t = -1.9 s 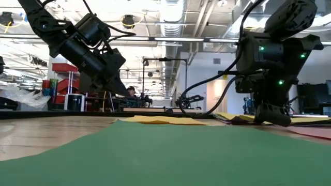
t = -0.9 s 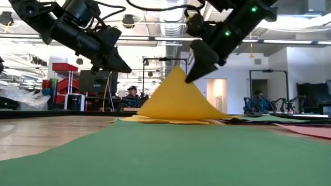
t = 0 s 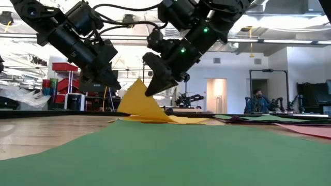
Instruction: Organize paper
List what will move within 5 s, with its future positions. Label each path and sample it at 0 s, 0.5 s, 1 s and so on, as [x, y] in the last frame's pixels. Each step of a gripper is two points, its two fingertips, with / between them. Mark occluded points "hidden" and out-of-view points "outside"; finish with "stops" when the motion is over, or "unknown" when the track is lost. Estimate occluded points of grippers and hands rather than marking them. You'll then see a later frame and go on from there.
yellow paper sheet: [147, 106] [146, 110] [152, 116] [158, 119] [158, 119] [158, 119] [159, 119] stops
robot's left gripper: [119, 88]/[119, 88] [118, 90]/[118, 90] [106, 98]/[106, 98] [107, 111]/[107, 111] [107, 115]/[107, 115] [113, 116]/[113, 116] [126, 115]/[126, 115] [128, 113]/[128, 113] [128, 113]/[128, 113] [131, 115]/[131, 115] [131, 115]/[131, 115]
robot's right gripper: [147, 94]/[147, 94] [146, 92]/[147, 92] [144, 83]/[149, 84] [186, 93]/[186, 93] [207, 113]/[207, 113] [205, 119]/[205, 119] [203, 121]/[203, 121] [213, 117]/[213, 117] [208, 119]/[208, 119] [203, 120]/[203, 120] [204, 119]/[204, 119]

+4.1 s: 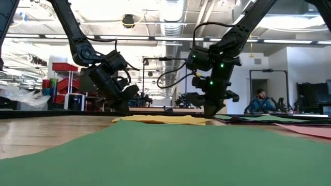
robot's left gripper: [128, 114]/[128, 114] [132, 114]/[132, 114] [128, 116]/[128, 116] [131, 114]/[131, 114] [131, 104]/[131, 104] [124, 115]/[124, 115] [129, 116]/[129, 116] [130, 116]/[130, 116] [132, 116]/[132, 116] [126, 113]/[126, 113] [106, 106]/[106, 106]
robot's right gripper: [207, 119]/[207, 119] [203, 120]/[203, 120] [205, 120]/[205, 120] [200, 119]/[200, 119] [197, 118]/[197, 118] [203, 119]/[203, 119] [199, 117]/[199, 117] [202, 120]/[202, 120] [194, 119]/[194, 119] [200, 114]/[200, 114] [211, 112]/[211, 112]

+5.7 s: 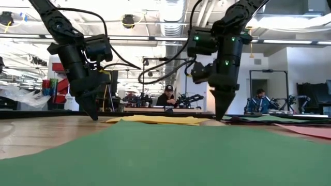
yellow paper sheet: [157, 119] [157, 119] [157, 119] [148, 119] [146, 119] [153, 119] [169, 119] [173, 119] stops
yellow paper stack: [155, 121] [155, 121] [155, 121] [147, 121] [146, 121] [153, 121] [169, 121] [174, 121] stops
robot's left gripper: [92, 124]/[92, 124] [93, 124]/[93, 124] [96, 124]/[96, 124] [98, 123]/[98, 123] [99, 122]/[99, 122] [104, 120]/[104, 120] [124, 131]/[124, 131] [129, 101]/[129, 101] [131, 100]/[131, 100] stops
robot's right gripper: [218, 120]/[218, 120] [213, 127]/[213, 127] [212, 127]/[212, 127] [197, 122]/[197, 122] [206, 124]/[206, 124] [210, 118]/[210, 118] [192, 107]/[192, 107] [192, 116]/[192, 116] [193, 128]/[193, 128] [195, 128]/[195, 128] [194, 126]/[194, 126]

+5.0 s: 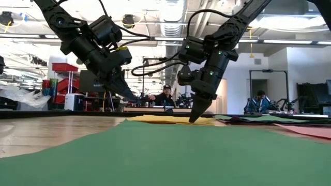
green paper sheet: [266, 118] [266, 118] [266, 118] [266, 118] [264, 117] [262, 116] [256, 108] [246, 95] [226, 86] [204, 76] [197, 73]
robot's left gripper: [132, 98]/[132, 98] [132, 98]/[132, 98] [133, 98]/[133, 98] [134, 97]/[134, 97] [134, 97]/[134, 97] [134, 97]/[134, 97] [134, 97]/[134, 97] [137, 94]/[137, 94] stops
robot's right gripper: [194, 126]/[194, 126] [191, 107]/[191, 107] [224, 96]/[224, 96] [237, 108]/[238, 107] [237, 115]/[237, 112] [239, 120]/[239, 118] [232, 91]/[232, 91] [221, 60]/[221, 60] [175, 36]/[175, 36] [110, 23]/[110, 23] [102, 11]/[102, 11]

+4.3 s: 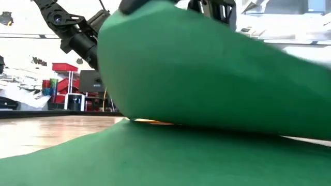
green paper sheet: [207, 78] [200, 74] [192, 71] [178, 132] [175, 147] stops
robot's left gripper: [137, 93]/[137, 93] [137, 93]/[137, 93] [137, 93]/[137, 93] [137, 93]/[137, 93] [137, 93]/[137, 93] [142, 62]/[142, 62] [141, 55]/[141, 55] [142, 53]/[142, 53] [142, 48]/[142, 48] [141, 58]/[141, 58] [141, 63]/[141, 63]
robot's right gripper: [131, 16]/[131, 16] [101, 16]/[101, 16] outside outside outside [201, 59]/[201, 59] [225, 96]/[225, 96] [231, 82]/[231, 82] [239, 95]/[239, 95] [234, 115]/[234, 112] [237, 117]/[237, 116]

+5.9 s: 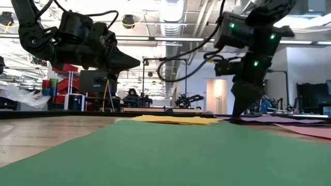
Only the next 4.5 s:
purple paper sheet: [269, 119] [256, 115] [219, 101] [179, 95] [140, 98] [114, 103] [97, 108] [91, 114] stops
robot's left gripper: [140, 64]/[140, 64] [139, 65]/[139, 65] [139, 30]/[139, 30] outside outside outside [104, 1]/[104, 1] [104, 24]/[104, 24] [99, 81]/[99, 81] [98, 91]/[98, 91]
robot's right gripper: [234, 117]/[235, 113] [233, 111]/[233, 111] [209, 71]/[209, 71] [173, 56]/[173, 56] [118, 53]/[118, 53] [95, 61]/[95, 61] [93, 54]/[94, 55] [90, 45]/[95, 49] [115, 45]/[115, 45] [129, 67]/[129, 67]

